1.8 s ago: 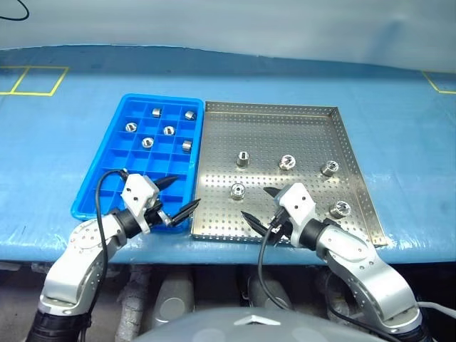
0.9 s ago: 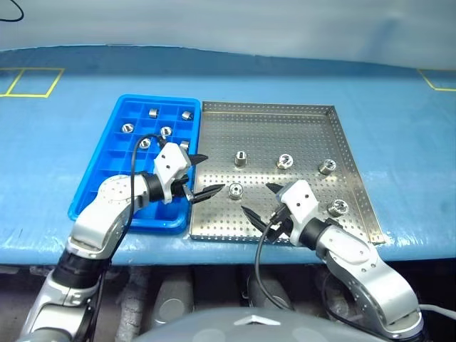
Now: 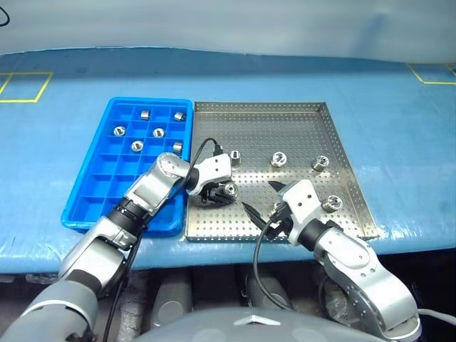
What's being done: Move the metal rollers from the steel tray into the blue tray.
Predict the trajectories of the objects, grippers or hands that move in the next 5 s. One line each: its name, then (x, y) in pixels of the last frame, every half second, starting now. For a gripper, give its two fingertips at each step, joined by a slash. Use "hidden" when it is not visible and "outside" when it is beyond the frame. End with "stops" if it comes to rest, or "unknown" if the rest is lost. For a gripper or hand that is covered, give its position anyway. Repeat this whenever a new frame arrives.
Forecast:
metal roller: (230, 190) (176, 168) (126, 149) (114, 143) (124, 145) (118, 157) (97, 171) (82, 180) (85, 178) (88, 175) (89, 174)
metal roller: (234, 158) (244, 159) (252, 160) (254, 160) (249, 159) (247, 159) hidden hidden (215, 155) (216, 156) (203, 134)
metal roller: (279, 160) (288, 163) (297, 167) (299, 167) (293, 165) (287, 163) (271, 158) (259, 155) (261, 155) (264, 156) (265, 156)
metal roller: (321, 163) (331, 169) (340, 175) (343, 177) (336, 172) (331, 169) (312, 161) (299, 155) (302, 156) (305, 157) (306, 157)
metal roller: (331, 204) (340, 210) (349, 217) (351, 219) (346, 214) (340, 211) (326, 200) (315, 192) (318, 194) stops
metal roller: (279, 208) (288, 211) (298, 214) (299, 215) (294, 213) (289, 211) (275, 206) (266, 202) (268, 203) (270, 204) hidden
left gripper: (232, 182)/(234, 199) (171, 163)/(183, 173) (117, 147)/(136, 151) (106, 141)/(123, 144) (115, 142)/(132, 144) (123, 148)/(148, 153) (193, 142)/(210, 157) (227, 139)/(238, 157) (219, 142)/(230, 157) (217, 146)/(227, 159) (200, 126)/(214, 136)
right gripper: (242, 202)/(268, 182) (210, 193)/(234, 171) (183, 186)/(205, 162) (179, 188)/(202, 163) (183, 187)/(206, 164) (190, 187)/(215, 166) (226, 195)/(255, 178) (247, 198)/(277, 184) (243, 195)/(273, 180) (241, 195)/(271, 179) (231, 185)/(262, 169)

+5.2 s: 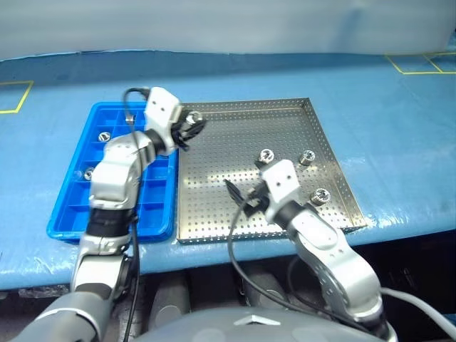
metal roller: (90, 174) (134, 151) (134, 151) (133, 151) (128, 152) (121, 155) (99, 168) (90, 173) stops
metal roller: (194, 119) (127, 161) (115, 182) (109, 191) (108, 196) (104, 202) (84, 218) (77, 224) (76, 224) stops
metal roller: (266, 156) (304, 170) (304, 170) (303, 169) (300, 168) (295, 166) (275, 159) (269, 157) (268, 156) (266, 153) (237, 147)
metal roller: (307, 157) (348, 180) (348, 180) (347, 179) (344, 177) (338, 173) (317, 163) (309, 159) (309, 158) (307, 158) (312, 160)
metal roller: (321, 197) (356, 222) (356, 223) (355, 222) (352, 220) (347, 215) (330, 202) (324, 198) (323, 197) (323, 197) (327, 200)
metal roller: hidden (302, 217) (302, 218) (302, 218) (301, 217) hidden (275, 206) (273, 205) (272, 205) (271, 205) (275, 206)
left gripper: (190, 110)/(207, 120) (118, 157)/(140, 160) (106, 177)/(128, 180) (96, 183)/(119, 185) (123, 166)/(148, 171) (200, 126)/(218, 138) (255, 137)/(266, 152) (268, 145)/(275, 164) (272, 145)/(277, 170) (269, 146)/(272, 166) (235, 140)/(242, 153)
right gripper: (224, 179)/(255, 162) (172, 194)/(195, 167) (175, 199)/(197, 172) (173, 201)/(195, 174) (187, 198)/(210, 173) (225, 192)/(251, 171) (246, 195)/(275, 179) (248, 193)/(278, 179) (247, 192)/(277, 178) (247, 191)/(277, 177) (231, 190)/(260, 174)

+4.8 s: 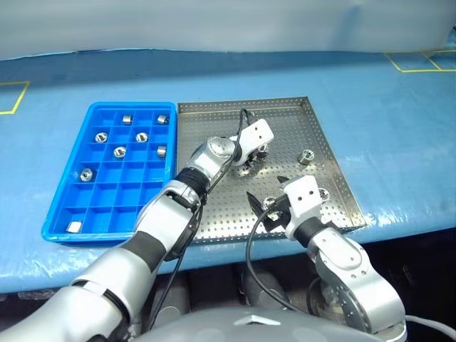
metal roller: (87, 175) hidden hidden hidden (120, 155) (114, 160) (99, 167) (99, 167) (99, 167) (109, 162) (126, 154)
metal roller: (74, 227) hidden hidden hidden hidden (98, 207) (85, 217) (85, 217) (85, 217) hidden hidden
metal roller: (261, 148) (199, 146) (144, 150) (135, 169) (133, 182) (131, 185) (118, 192) (118, 192) (118, 192) (126, 188) (141, 180)
metal roller: (306, 157) (322, 165) (336, 172) (336, 172) (336, 172) (331, 170) (317, 163) (318, 162) (311, 156) (258, 148) (178, 141)
metal roller: (321, 196) (335, 206) (346, 214) (345, 214) (345, 214) (342, 210) (327, 202) hidden hidden hidden (354, 221)
metal roller: (270, 204) (283, 209) (294, 213) (293, 212) (294, 213) (288, 213) (279, 206) (279, 206) (279, 207) (287, 210) (299, 215)
left gripper: (262, 140)/(266, 155) (194, 141)/(206, 150) (134, 148)/(153, 152) (125, 166)/(144, 169) (116, 173)/(141, 176) (207, 143)/(233, 165) (236, 155)/(256, 182) (234, 155)/(255, 181) (230, 154)/(253, 179) (201, 159)/(226, 181) (155, 168)/(186, 186)
right gripper: (247, 191)/(277, 177) (207, 189)/(234, 169) (174, 190)/(198, 164) (175, 193)/(199, 167) (177, 193)/(200, 168) (254, 178)/(284, 168) (301, 160)/(332, 157) (301, 159)/(330, 156) (299, 155)/(322, 151) (251, 150)/(268, 143) (174, 146)/(187, 135)

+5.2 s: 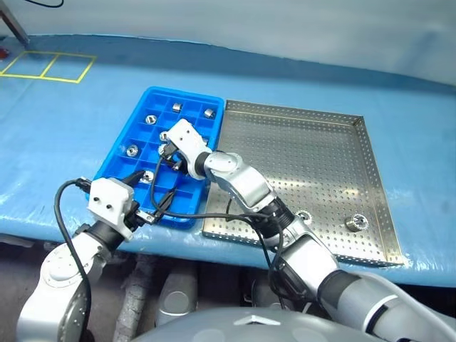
metal roller: (132, 151) (133, 151) (133, 151) (107, 163) (95, 170) (91, 172) (92, 172) (93, 172) (102, 165) (129, 152) (130, 152)
metal roller: hidden hidden (114, 196) (92, 212) (82, 220) (79, 224) (79, 223) (80, 222) (88, 215) hidden hidden
metal roller: (146, 177) (147, 177) hidden (124, 189) (115, 195) (111, 197) (112, 197) (113, 196) (120, 191) (144, 178) (145, 178)
metal roller: (165, 150) (170, 155) (172, 162) hidden (139, 173) (136, 175) (136, 175) (137, 175) hidden (168, 162) (170, 162)
metal roller: (356, 223) (358, 224) (358, 224) hidden (327, 203) (323, 200) (327, 201) (330, 197) (228, 143) (173, 158) (184, 178)
metal roller: (303, 217) (304, 219) hidden (285, 210) (277, 207) (274, 205) (275, 206) (275, 206) hidden (301, 218) (302, 219)
left gripper: (145, 170)/(176, 187) (155, 164)/(185, 180) (175, 159)/(202, 179) (197, 158)/(221, 180) (213, 157)/(234, 182) (218, 158)/(238, 185) (217, 159)/(237, 185) (215, 160)/(235, 185) (185, 160)/(210, 181) (146, 183)/(175, 199) (150, 174)/(179, 194)
right gripper: (160, 155)/(172, 143) (164, 159)/(178, 147) (216, 148)/(237, 137) (310, 175)/(339, 172) (326, 192)/(356, 189) (321, 196)/(348, 194) (320, 198)/(344, 196) (319, 196)/(340, 194) (219, 146)/(237, 138) (167, 162)/(181, 151) (175, 182)/(192, 169)

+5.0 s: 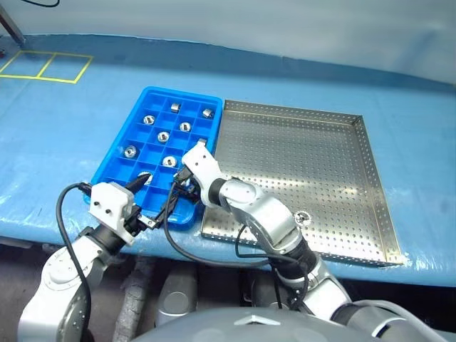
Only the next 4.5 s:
metal roller: (130, 152) (126, 156) (108, 163) (93, 171) (91, 172) (103, 165) (128, 152) (130, 151) (129, 152) (104, 164)
metal roller: hidden (105, 201) (90, 212) (78, 222) (76, 223) (88, 214) (108, 197) (110, 196) (110, 197) (88, 213)
metal roller: (145, 178) hidden hidden (110, 197) (111, 197) hidden (142, 179) (145, 177) (140, 177) (118, 190)
metal roller: (170, 162) (163, 164) (149, 169) (137, 174) (135, 175) (146, 170) (167, 162) hidden (169, 162) (147, 170)
metal roller: (184, 178) (180, 181) hidden hidden hidden (165, 187) hidden hidden (184, 180) hidden
metal roller: (302, 219) hidden (286, 212) (280, 209) (274, 195) (205, 152) (160, 190) (153, 196) (155, 203) hidden
left gripper: (150, 174)/(179, 194) (173, 165)/(200, 186) (192, 161)/(216, 184) (205, 160)/(225, 185) (205, 160)/(225, 185) (175, 174)/(199, 196) (143, 202)/(172, 220) (146, 195)/(176, 216) (163, 187)/(194, 208) (212, 163)/(231, 192)
right gripper: (175, 182)/(192, 169) (229, 165)/(254, 153) (257, 187)/(282, 176) (266, 204)/(288, 194) (267, 197)/(284, 187) (198, 156)/(213, 145) (155, 194)/(167, 182) (147, 200)/(161, 188) (164, 191)/(187, 168) (239, 178)/(268, 167)

